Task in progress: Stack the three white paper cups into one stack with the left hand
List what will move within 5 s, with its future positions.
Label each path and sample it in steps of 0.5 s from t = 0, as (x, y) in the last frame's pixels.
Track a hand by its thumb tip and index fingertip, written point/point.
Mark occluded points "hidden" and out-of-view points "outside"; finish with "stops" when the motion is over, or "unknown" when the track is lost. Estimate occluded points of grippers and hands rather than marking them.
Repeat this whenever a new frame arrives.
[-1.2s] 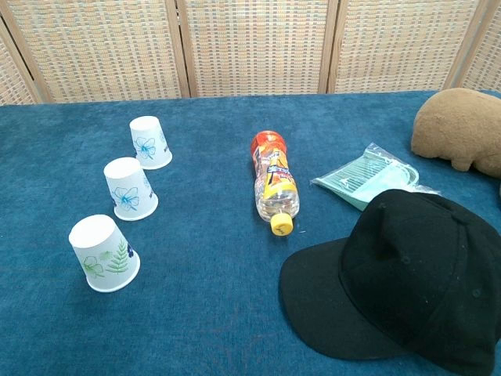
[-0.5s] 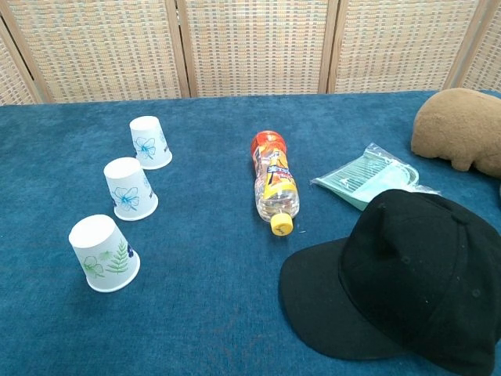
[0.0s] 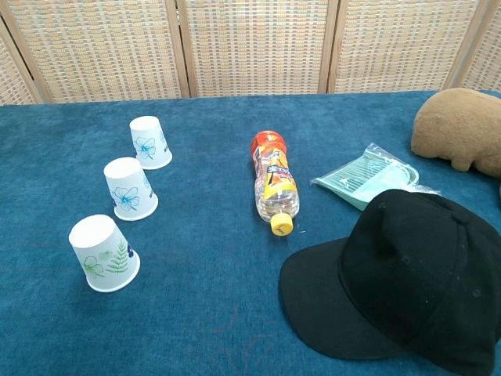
white paper cup with green leaf print: (105, 254) (105, 254) (105, 254) (105, 254) (105, 245) (105, 200) (95, 144) (115, 162) (129, 185) stops
left robot hand: outside outside (23, 226)/(52, 177) (65, 253)/(104, 207) (83, 251)/(112, 213) (85, 205)/(110, 168) (77, 146)/(98, 113) (93, 153)/(114, 117) (85, 135)/(113, 79) (100, 123)/(120, 76) (121, 135)/(137, 98)

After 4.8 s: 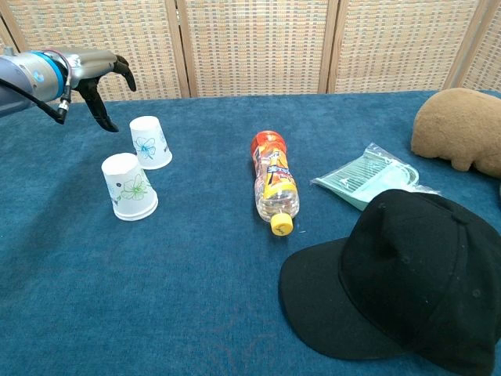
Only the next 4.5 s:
white paper cup with blue flower print: (150, 143) (150, 143) (153, 143) (149, 126) (139, 110) (92, 117) (100, 127) (121, 168) (128, 181) (128, 181)
left robot hand: (117, 130)/(134, 91) (127, 143)/(142, 108) (146, 147)/(156, 119) (142, 130)/(152, 101) (128, 114)/(145, 80) (77, 123)/(103, 91) (85, 132)/(111, 101) (92, 161)/(124, 126) (70, 154)/(106, 94) outside

